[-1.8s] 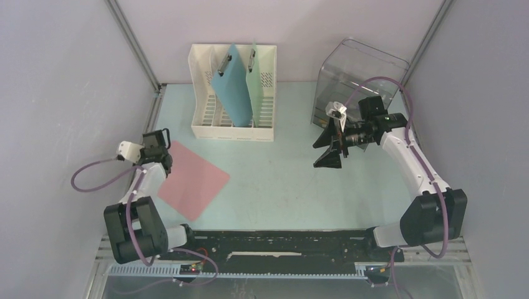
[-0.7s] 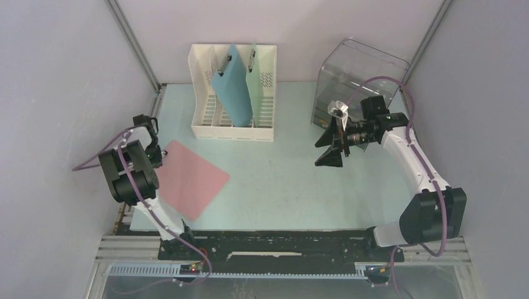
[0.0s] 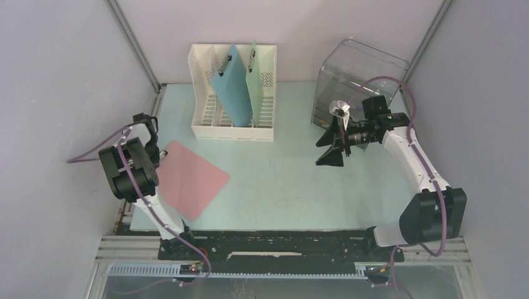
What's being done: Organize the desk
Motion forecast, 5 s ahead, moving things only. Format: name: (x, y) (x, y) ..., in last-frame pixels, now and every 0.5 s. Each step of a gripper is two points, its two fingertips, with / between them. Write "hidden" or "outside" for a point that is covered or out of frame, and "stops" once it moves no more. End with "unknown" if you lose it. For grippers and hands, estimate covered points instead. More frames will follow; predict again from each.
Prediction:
pink clipboard: (185, 180) (185, 180) (185, 180) (185, 180) (183, 179) (182, 180) (167, 188) (166, 183) (173, 176) (190, 169) (206, 163)
robot's left gripper: (153, 170)/(153, 164) (153, 168)/(153, 167) (167, 166)/(167, 164) (154, 162)/(156, 152) (154, 162)/(155, 152) (157, 162)/(157, 153) (156, 159)/(156, 159) (157, 153)/(157, 153) (172, 142)/(172, 142) (193, 133)/(193, 133) (212, 129)/(212, 129)
robot's right gripper: (316, 161)/(317, 145) (317, 160)/(318, 144) (320, 159)/(321, 141) (321, 159)/(321, 141) (321, 159)/(321, 141) (322, 158)/(322, 141) (327, 156)/(328, 137) (328, 155)/(329, 136) (324, 159)/(324, 139) (295, 165)/(294, 145) (252, 160)/(258, 146)

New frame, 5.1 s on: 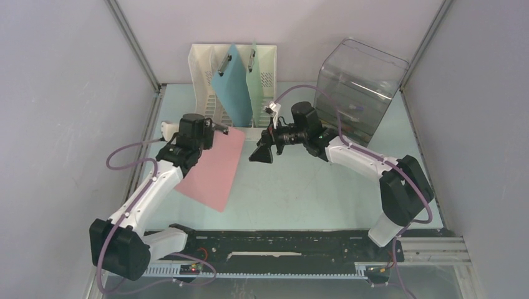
pink clipboard: (210, 162) (218, 159) (227, 159) (237, 155) (261, 152) (270, 153) (272, 156) (272, 161) (271, 165) (268, 167) (249, 163)
robot's left gripper: (213, 129)/(213, 129) (223, 128)/(223, 128) (233, 128)/(233, 128) (235, 133)/(239, 119) (229, 136)/(243, 142) (229, 151)/(245, 164) (229, 142)/(240, 156) (239, 143)/(242, 159) (246, 147)/(249, 157) (253, 156)/(253, 156) (237, 155)/(237, 155)
robot's right gripper: (250, 158)/(257, 145) (249, 153)/(258, 141) (253, 146)/(255, 143) (266, 141)/(266, 141) (293, 137)/(293, 137) (303, 136)/(303, 136) (307, 137)/(307, 137) (305, 140)/(305, 140) (302, 142)/(302, 142) (301, 144)/(301, 144) (303, 152)/(300, 133)

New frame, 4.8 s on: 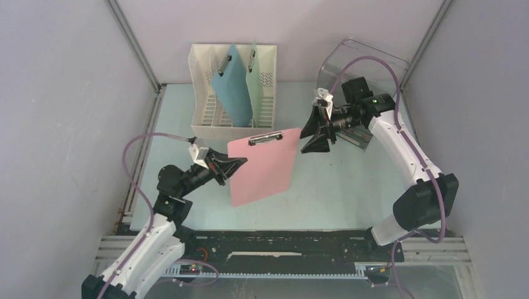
pink clipboard: (262, 167) (219, 156) (194, 142) (186, 112) (184, 91) (183, 75) (189, 70) (194, 73) (193, 76) (195, 81) (195, 82)
robot's left gripper: (246, 157)/(246, 157) (203, 144)/(203, 144) (178, 132)/(178, 132) (175, 102)/(175, 102) (173, 75)/(173, 75) (173, 66)/(173, 66) (178, 59)/(178, 59) (185, 61)/(185, 61) (184, 65)/(184, 65) (179, 78)/(193, 76) (158, 73)/(180, 66)
robot's right gripper: (302, 150)/(299, 137) (307, 148)/(304, 127) (306, 147)/(304, 127) (305, 148)/(304, 128) (306, 148)/(304, 128) (306, 148)/(304, 128) (306, 148)/(304, 127) (306, 147)/(305, 127) (306, 147)/(305, 127) (307, 147)/(305, 127) (311, 144)/(312, 123)

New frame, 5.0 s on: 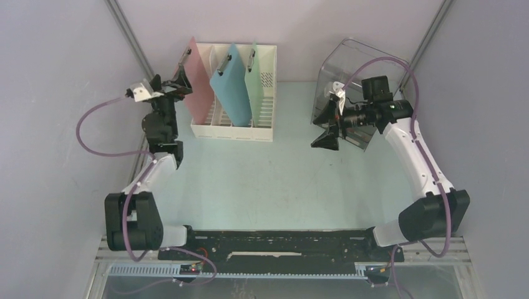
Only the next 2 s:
robot's left gripper: (158, 74)/(180, 66) (161, 80)/(183, 71) (176, 105)/(198, 106) (186, 115)/(205, 118) (184, 126)/(203, 129)
robot's right gripper: (312, 143)/(314, 123) (348, 126)/(370, 107) (377, 119)/(410, 111) (389, 136)/(425, 130) (386, 142)/(423, 135)

